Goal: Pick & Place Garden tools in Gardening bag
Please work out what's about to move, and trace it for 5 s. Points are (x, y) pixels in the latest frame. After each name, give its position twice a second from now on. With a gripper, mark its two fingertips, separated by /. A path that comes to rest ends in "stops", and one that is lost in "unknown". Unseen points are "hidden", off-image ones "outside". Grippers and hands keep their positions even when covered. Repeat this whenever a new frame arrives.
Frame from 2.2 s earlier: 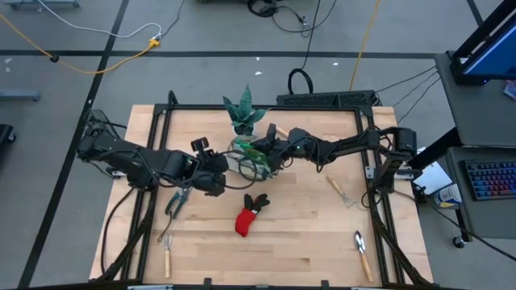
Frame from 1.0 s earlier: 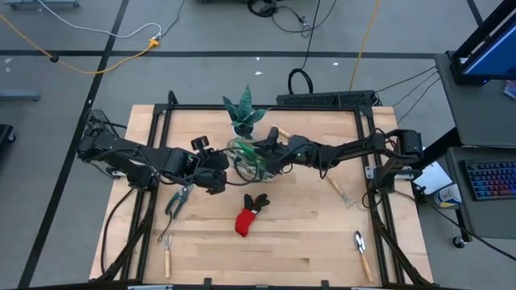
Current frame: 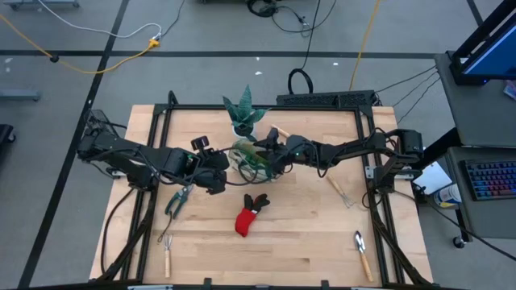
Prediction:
green spray bottle: (252, 160) (252, 160) (252, 160) (251, 160) (252, 164) (254, 165) (256, 166) (259, 166) stops
robot's left gripper: (221, 155)/(224, 163) (221, 155)/(224, 163) (221, 155)/(224, 163) (221, 155)/(224, 163) (237, 167)/(236, 176) (245, 157)/(244, 165) (247, 165)/(246, 169) (256, 171)/(256, 171) (261, 172)/(261, 173) stops
robot's right gripper: (256, 152)/(254, 144) (255, 151)/(254, 148) (254, 150)/(254, 150) (254, 151)/(254, 150) (263, 166)/(263, 166) (283, 169)/(283, 169) stops

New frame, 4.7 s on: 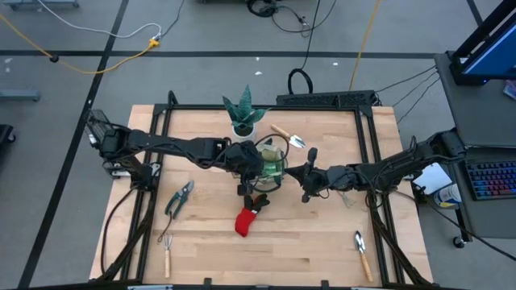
robot's left gripper: (261, 171)/(261, 174) (260, 172)/(260, 174) (258, 168)/(259, 170) (259, 167)/(259, 171) (257, 158)/(258, 168) (243, 152)/(245, 162) (235, 153)/(237, 163) stops
robot's right gripper: (285, 170)/(285, 170) (284, 171)/(285, 168) (284, 172)/(285, 167) (284, 172)/(285, 167) (284, 173)/(285, 167) (285, 172)/(287, 164) (288, 158)/(291, 150) (291, 147)/(294, 140) (289, 136)/(293, 130) (287, 135)/(291, 130) (286, 138)/(290, 133)

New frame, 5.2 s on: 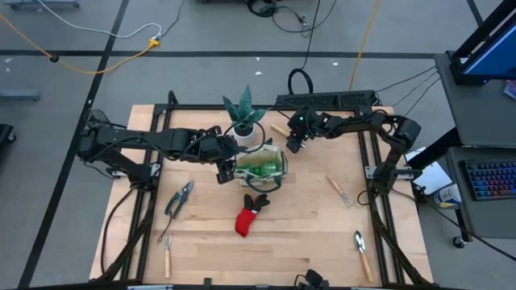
wide trowel with wooden handle: (288, 135) (288, 136) (289, 138) (291, 142) (294, 146) (295, 148) (295, 149) (300, 148) (305, 146) (290, 148) (269, 155)
robot's left gripper: (234, 150)/(236, 160) (234, 150)/(236, 160) (234, 150)/(236, 160) (234, 150)/(236, 160) (234, 151)/(236, 160) (234, 151)/(236, 160) (234, 151)/(236, 160) (234, 151)/(236, 160) (234, 151)/(236, 160) (236, 150)/(238, 160) (251, 148)/(254, 158)
robot's right gripper: (286, 138)/(290, 133) (289, 139)/(291, 136) (293, 142)/(294, 140) (294, 149)/(294, 148) (297, 156)/(299, 150) (289, 147)/(291, 140) (291, 150)/(293, 144) (295, 149)/(295, 146) (303, 139)/(304, 136) (287, 146)/(288, 143) (273, 152)/(273, 150)

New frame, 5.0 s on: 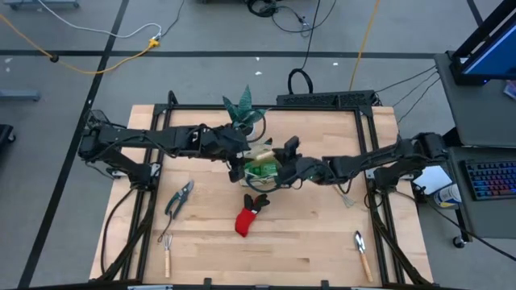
robot's left gripper: (251, 148)/(254, 158) (262, 151)/(263, 161) (263, 153)/(264, 161) (260, 156)/(260, 160) (246, 149)/(247, 154) (236, 161)/(237, 166) (248, 163)/(248, 168) (250, 162)/(250, 166) (252, 166)/(251, 170) stops

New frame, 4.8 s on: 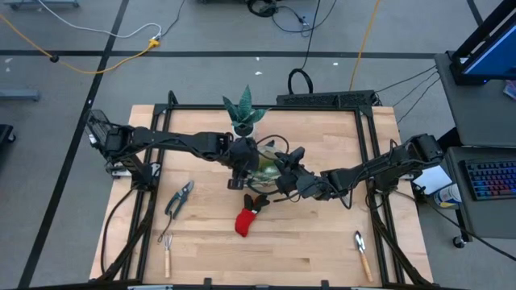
robot's left gripper: (251, 166)/(250, 173) (251, 163)/(250, 172) (249, 160)/(248, 168) (240, 157)/(240, 166) (222, 163)/(222, 171) (203, 172)/(205, 181) (188, 186)/(191, 194) (171, 198)/(175, 205) (169, 199)/(173, 206) (171, 198)/(175, 204) (174, 202)/(175, 202)
robot's right gripper: (275, 160)/(276, 153) (275, 160)/(276, 153) (275, 160)/(277, 153) (275, 163)/(277, 156) (277, 178)/(278, 169) (282, 185)/(283, 176) (284, 190)/(285, 181) stops

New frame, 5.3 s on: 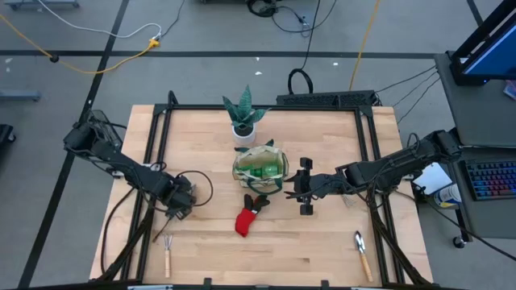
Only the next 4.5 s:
teal pruning shears: (181, 201) (181, 204) (183, 204) (183, 205) (183, 205) (189, 202) (200, 194) (212, 187) (228, 178) (239, 158)
robot's left gripper: (175, 204)/(175, 204) (175, 207)/(178, 212) (176, 209)/(180, 214) (176, 209)/(180, 213) (174, 210)/(179, 214) (174, 210)/(179, 214) (178, 208)/(179, 210) (206, 191)/(207, 193) (226, 170)/(227, 173) (244, 147)/(246, 150)

